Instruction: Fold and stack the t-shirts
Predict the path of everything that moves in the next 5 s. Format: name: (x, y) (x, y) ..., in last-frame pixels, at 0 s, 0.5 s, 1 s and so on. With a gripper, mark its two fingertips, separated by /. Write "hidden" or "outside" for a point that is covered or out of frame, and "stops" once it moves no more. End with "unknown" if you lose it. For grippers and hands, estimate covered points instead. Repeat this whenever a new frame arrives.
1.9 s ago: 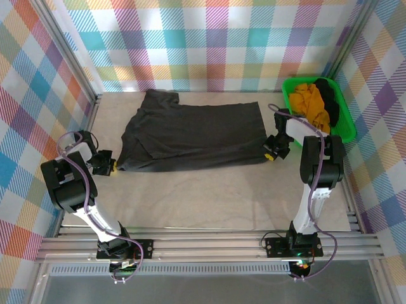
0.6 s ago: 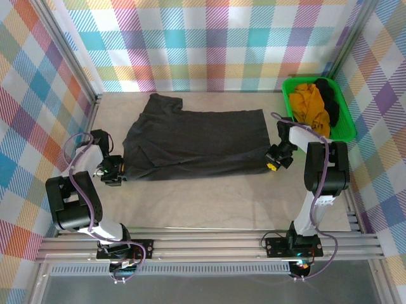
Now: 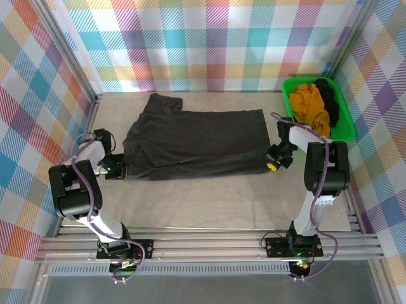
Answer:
robot's left gripper: (125, 176)/(125, 175) (118, 175)/(118, 174) (118, 181)/(118, 180) (113, 185)/(120, 180) (142, 167)/(149, 157) (153, 175)/(156, 168) (159, 155)/(159, 155) (173, 140)/(173, 140) (171, 143)/(180, 140) (147, 164)/(151, 161) (139, 163)/(142, 161)
robot's right gripper: (272, 168)/(272, 168) (272, 167)/(272, 167) (272, 167)/(272, 167) (271, 166)/(275, 170) (250, 140)/(258, 147) (234, 134)/(241, 139) (235, 134)/(241, 140) (237, 139)/(243, 145) (242, 144)/(248, 149) (256, 153)/(260, 156) (260, 159)/(263, 161)

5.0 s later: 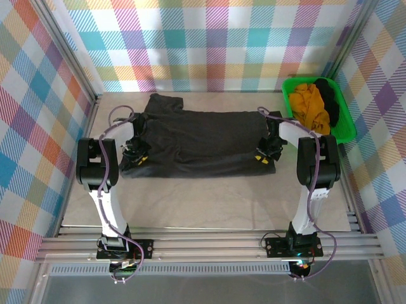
dark grey t-shirt: (192, 141) (197, 141) (193, 146) (190, 152) stops
robot's left gripper: (139, 163)/(142, 161) (130, 154)/(134, 152) (148, 148)/(152, 145) (141, 171)/(145, 168) (133, 163)/(138, 158) (142, 111)/(149, 104) (145, 103)/(152, 96) (154, 104)/(161, 98) (158, 106)/(158, 106) (159, 99)/(159, 99) (158, 97)/(158, 97)
robot's right gripper: (260, 159)/(263, 161) (263, 164)/(266, 166) (257, 160)/(263, 163) (248, 172)/(255, 175) (246, 172)/(255, 175) (249, 120)/(257, 126) (247, 119)/(255, 124) (248, 118)/(255, 124) (251, 118)/(258, 123) (259, 119)/(264, 124) (260, 123)/(265, 127)

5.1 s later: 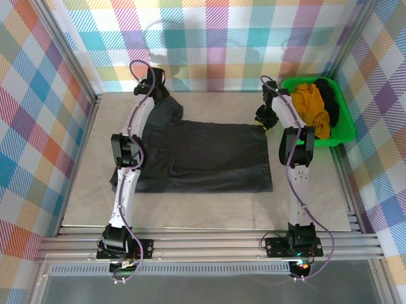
dark grey t-shirt: (188, 154) (189, 155) (191, 156) (191, 161) (191, 166) (192, 169) stops
robot's left gripper: (158, 96)/(158, 96) (155, 95)/(156, 94) (147, 111)/(147, 111) (130, 147)/(131, 147) (127, 168)/(128, 168) (130, 171)/(130, 171) (135, 178)/(135, 178) (131, 178)/(132, 177) (124, 178)/(132, 174) (150, 158)/(159, 153) (150, 165)/(159, 161)
robot's right gripper: (261, 124)/(265, 127) (261, 124)/(261, 124) (262, 121)/(262, 121) (267, 146)/(267, 146) (268, 159)/(268, 159) (270, 160)/(272, 161) (254, 151)/(255, 152) (252, 162)/(252, 162) (254, 162)/(256, 162) (246, 152)/(252, 155) (245, 152)/(251, 154)

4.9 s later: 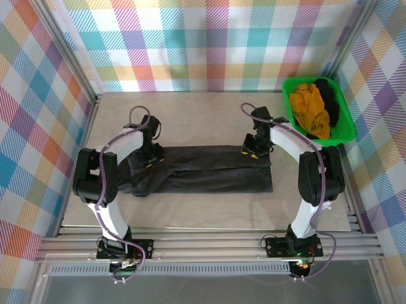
robot's left gripper: (150, 164)/(159, 160) (153, 168)/(154, 167) (154, 166)/(154, 166) (168, 184)/(168, 184) (170, 193)/(177, 186) (136, 186)/(141, 181) (139, 200)/(146, 194) (144, 208)/(150, 203) (143, 202)/(146, 199) (133, 189)/(139, 183) (135, 184)/(137, 182)
robot's right gripper: (245, 152)/(251, 154) (245, 152)/(251, 154) (245, 152)/(251, 154) (245, 155)/(251, 157) (245, 158)/(251, 160) (237, 160)/(243, 162) stops

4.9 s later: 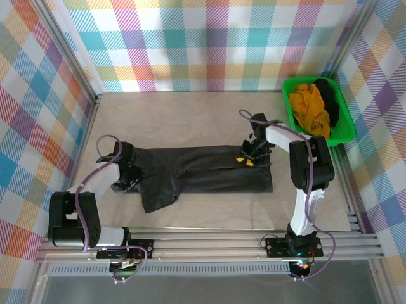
dark grey t-shirt: (189, 172) (189, 172) (189, 172) (189, 172) (190, 171) (192, 170) (192, 170) (192, 170) (193, 168) (207, 154) (206, 154)
robot's left gripper: (135, 184)/(138, 181) (133, 176)/(134, 175) (129, 185)/(136, 179) (138, 210)/(146, 203) (140, 198)/(141, 197) (123, 175)/(123, 175) (122, 180)/(126, 178) (116, 167)/(123, 160) (145, 171)/(148, 169) (178, 116)/(181, 112) (192, 108)/(198, 100)
robot's right gripper: (240, 160)/(246, 163) (240, 160)/(246, 163) (241, 160)/(246, 163) (241, 160)/(247, 163) (242, 160)/(247, 163) (244, 160)/(250, 163) (244, 160)/(250, 163) (248, 155)/(254, 157) (251, 153)/(256, 155) (245, 186)/(251, 189) (217, 192)/(225, 195)

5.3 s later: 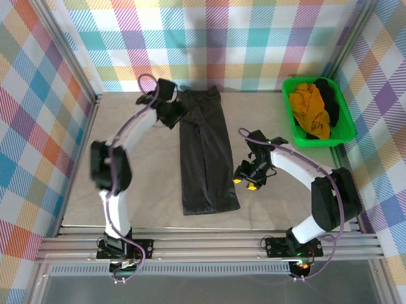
dark grey t-shirt: (206, 154) (206, 154) (205, 154) (205, 150) (205, 144) (204, 137) (204, 135) stops
robot's left gripper: (178, 123)/(187, 114) (174, 217)/(187, 211) (183, 213)/(192, 208) (187, 212)/(187, 212) (186, 202)/(187, 202) (184, 146)/(184, 146) (177, 144)/(185, 136) (175, 181)/(183, 169) (186, 169)/(189, 164) (188, 123)/(188, 122) (185, 181)/(185, 180)
robot's right gripper: (236, 182)/(246, 187) (231, 201)/(239, 204) (226, 200)/(230, 202) (232, 205)/(233, 205) (229, 200)/(229, 200) (224, 144)/(225, 144) (223, 136)/(229, 141) (229, 154)/(240, 162) (226, 161)/(232, 166) (228, 124)/(228, 124) (230, 174)/(230, 174)

